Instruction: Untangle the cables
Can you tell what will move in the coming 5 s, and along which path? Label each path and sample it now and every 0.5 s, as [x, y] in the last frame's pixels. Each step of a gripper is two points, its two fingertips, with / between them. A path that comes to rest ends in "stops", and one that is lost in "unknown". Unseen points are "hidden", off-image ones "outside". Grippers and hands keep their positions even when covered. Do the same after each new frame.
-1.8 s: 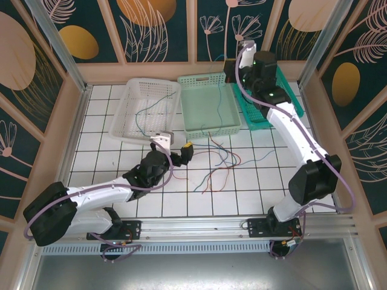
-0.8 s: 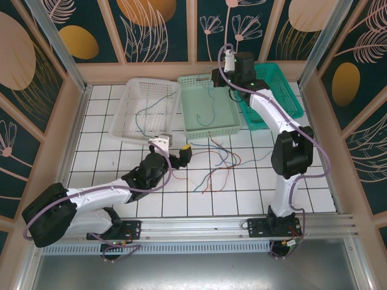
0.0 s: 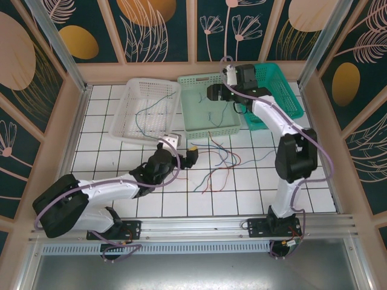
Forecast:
robot's left gripper: [175, 142]/[195, 147] [197, 152]/[210, 159] [203, 164]/[212, 171] [204, 154]/[215, 162] [198, 150]/[213, 162] [196, 150]/[211, 162] [195, 149]/[211, 162] [194, 149]/[210, 162] [193, 150]/[209, 163] stops
robot's right gripper: [209, 92]/[225, 91] [227, 102]/[241, 102] [242, 125]/[254, 128] [249, 145]/[260, 154] [244, 160]/[252, 170] [246, 161]/[252, 171] [248, 163]/[253, 171] [250, 158]/[255, 167] [253, 150]/[257, 158] [254, 150]/[259, 159] [249, 152]/[254, 161]

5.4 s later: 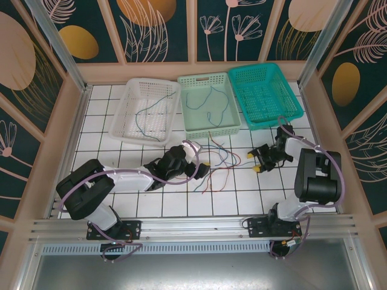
blue cable: [239, 159] [239, 162] [241, 162] [251, 146] [258, 125] [233, 103] [209, 103] [204, 111] [200, 111] stops
robot's left gripper: [192, 151]/[208, 164] [191, 150]/[207, 163] [190, 150]/[206, 162] [186, 145]/[204, 156] [180, 142]/[200, 149] [175, 141]/[196, 146] [172, 143]/[192, 148] [169, 142]/[190, 146] [169, 142]/[190, 146] [171, 140]/[192, 144] [175, 138]/[195, 141]
robot's right gripper: [248, 158]/[253, 167] [249, 163]/[252, 168] [253, 165]/[253, 165] [268, 129]/[268, 129] [276, 106]/[276, 106] [239, 89]/[239, 89] [213, 88]/[213, 88] [204, 101]/[211, 100] [205, 100]/[218, 100] [215, 97]/[229, 96] [228, 138]/[239, 137]

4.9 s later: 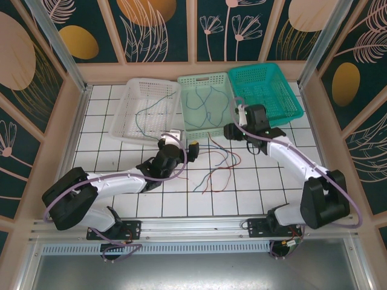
red cable: [222, 163] [222, 163] [222, 163] [224, 162] [229, 156] [229, 151] [222, 151] [215, 151] [213, 152] [211, 153] [211, 157]
green cable: [218, 165] [218, 165] [218, 165] [221, 164] [227, 159] [227, 154] [220, 155] [212, 156] [210, 159] [209, 160] [206, 163]
robot's left gripper: [173, 139]/[194, 142] [180, 138]/[200, 142] [180, 138]/[200, 142] [178, 140]/[199, 143] [178, 140]/[198, 143] [190, 140]/[209, 146] [210, 145]/[223, 155] [208, 138]/[221, 147] [208, 133]/[219, 141] [209, 133]/[217, 140] [205, 133]/[213, 141]
robot's right gripper: [227, 129]/[238, 128] [232, 148]/[242, 150] [236, 155]/[244, 157] [240, 159]/[244, 159] [247, 152]/[247, 152] [242, 146]/[242, 146] [234, 142]/[234, 142] [226, 141]/[227, 141] [221, 143]/[221, 143] [219, 143]/[219, 143] [216, 148]/[216, 148]

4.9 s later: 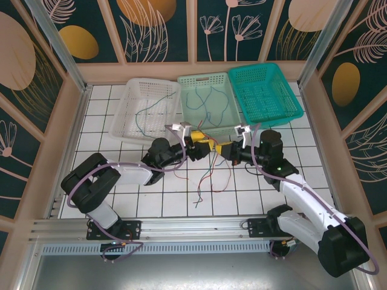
red cable: [210, 158] [214, 154] [218, 150] [225, 141] [237, 123] [253, 101] [273, 76] [263, 92] [264, 95] stops
green cable: [206, 164] [205, 159] [204, 153] [201, 150] [194, 152] [191, 154] [191, 154] [191, 154] [191, 154] [178, 137] [163, 118]
robot's left gripper: [205, 134]/[213, 141] [207, 134]/[213, 141] [205, 136]/[206, 136] [186, 136]/[186, 136] [182, 135]/[182, 135] [179, 138]/[179, 139] [180, 139]/[180, 139] [180, 139]/[180, 139] [180, 139]/[181, 139] [176, 136]/[176, 136] [151, 106]/[152, 106]
robot's right gripper: [217, 147]/[217, 147] [214, 148]/[214, 148] [219, 147]/[219, 147] [231, 139]/[231, 139] [246, 127]/[246, 127] [270, 96]/[270, 96] [287, 71]/[287, 71] [273, 93]/[274, 93] [264, 96]/[276, 97] [244, 92]/[261, 91] [236, 112]/[251, 112]

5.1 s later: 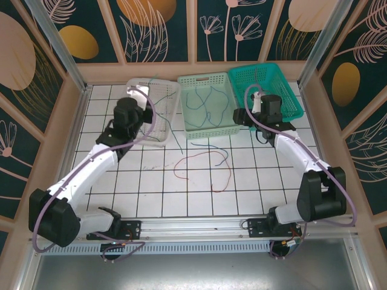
green cable: [160, 115] [157, 114] [154, 114] stops
red cable: [206, 167] [206, 167] [206, 167] [206, 167] [206, 167] [206, 166] [207, 164] [213, 149] [237, 115] [258, 87] [264, 99]
robot's left gripper: [145, 98]/[145, 98] [128, 84]/[128, 84] [132, 91]/[142, 96] [131, 81]/[152, 86] [158, 107]/[175, 110] [157, 112]/[173, 114] [157, 113]/[173, 115] [157, 114]/[173, 115] [157, 115]/[173, 116] [157, 116]/[172, 118] [157, 122]/[172, 122]
robot's right gripper: [236, 113]/[251, 114] [235, 130]/[247, 131] [232, 137]/[244, 139] [223, 154]/[234, 154] [223, 164]/[233, 164] [228, 166]/[233, 166] [224, 166]/[224, 166] [220, 153]/[220, 153] [242, 120]/[242, 120] [273, 75]/[273, 75] [276, 83]/[277, 84]

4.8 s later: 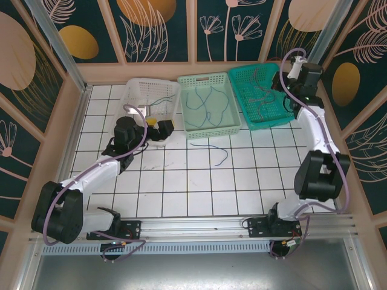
short blue cable: [215, 150] [215, 150] [215, 150] [215, 150] [216, 150] [216, 150] [215, 142] [212, 128] [205, 131] [197, 139] [193, 145]
robot's left gripper: [157, 120]/[172, 121] [157, 123]/[172, 122] [158, 124]/[172, 122] [159, 125]/[173, 122] [158, 125]/[172, 123] [158, 126]/[172, 123] [160, 126]/[174, 126] [177, 128]/[190, 134] [186, 125]/[200, 132] [184, 118]/[196, 123] [195, 118]/[195, 119]
robot's right gripper: [276, 75]/[276, 75] [270, 91]/[282, 96] [241, 105]/[253, 107] [226, 149]/[237, 152] [222, 157]/[231, 159] [228, 157]/[228, 157] [226, 143]/[226, 143] [222, 133]/[222, 133] [213, 134]/[213, 134] [202, 143]/[202, 143] [194, 160]/[194, 159]

